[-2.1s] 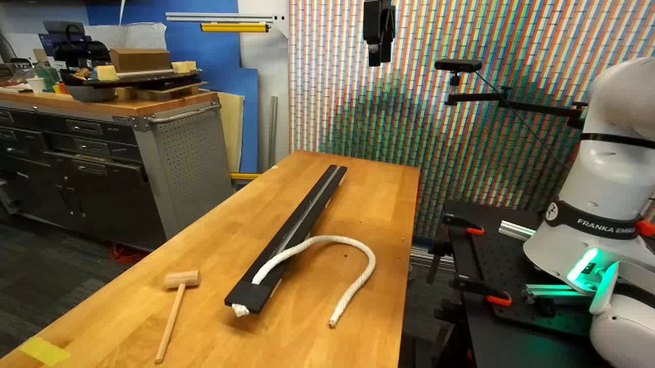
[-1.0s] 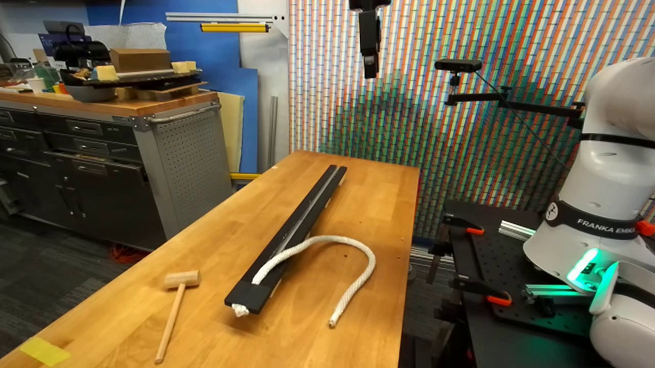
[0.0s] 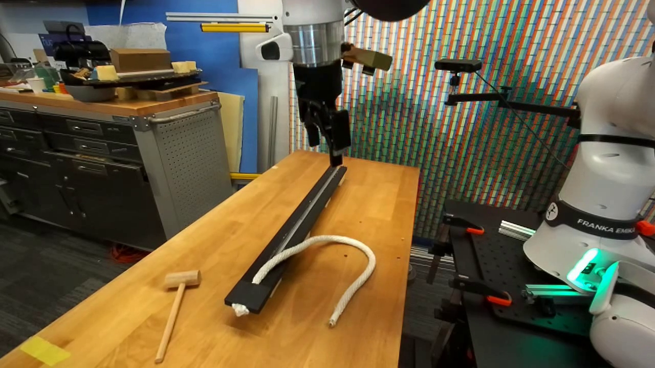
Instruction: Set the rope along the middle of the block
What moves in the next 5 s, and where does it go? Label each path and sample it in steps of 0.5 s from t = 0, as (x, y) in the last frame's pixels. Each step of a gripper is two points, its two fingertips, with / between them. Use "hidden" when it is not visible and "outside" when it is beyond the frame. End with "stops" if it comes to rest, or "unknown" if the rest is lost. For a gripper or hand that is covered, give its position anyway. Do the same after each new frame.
gripper: (315, 145)/(335, 164) (312, 204)/(339, 228) (331, 265)/(368, 293) (338, 281)/(378, 306) (331, 284)/(366, 308) (323, 287)/(355, 311) (328, 297)/(358, 319) (333, 306)/(344, 315) (334, 306)/(338, 308) (327, 277)/(329, 280) (320, 204)/(321, 206)

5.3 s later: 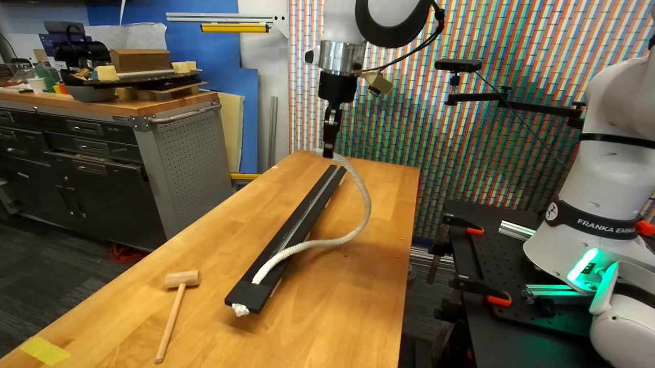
white rope: (341, 238) (328, 221) (316, 203) (310, 200) (308, 205) (307, 208) (306, 207) (306, 208) (305, 211) stops
gripper: (327, 157)/(327, 158) (348, 115)/(347, 115) (365, 97)/(363, 97) (345, 110)/(343, 109) (337, 127)/(334, 127) (338, 128)/(335, 128) (334, 125)/(331, 125) (334, 126)/(331, 127) (337, 132)/(334, 132) (342, 151)/(340, 152) (340, 157)/(337, 158)

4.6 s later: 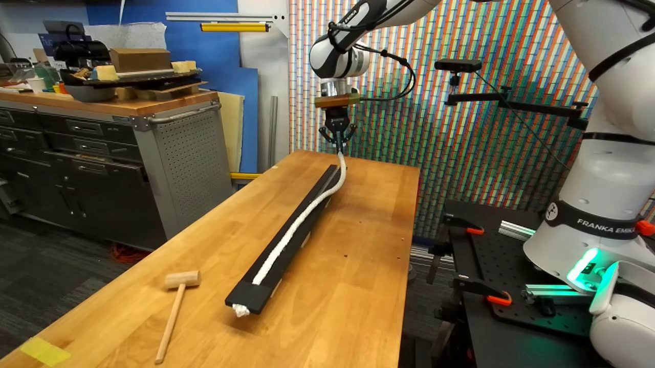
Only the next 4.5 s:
gripper: (342, 154)/(339, 154) (340, 158)/(337, 158) (342, 163)/(339, 163) (340, 167)/(337, 167) (338, 168)/(335, 168) (337, 168)/(335, 168) (338, 167)/(336, 167) (344, 164)/(333, 164) (347, 149)/(324, 150) (347, 137)/(324, 142)

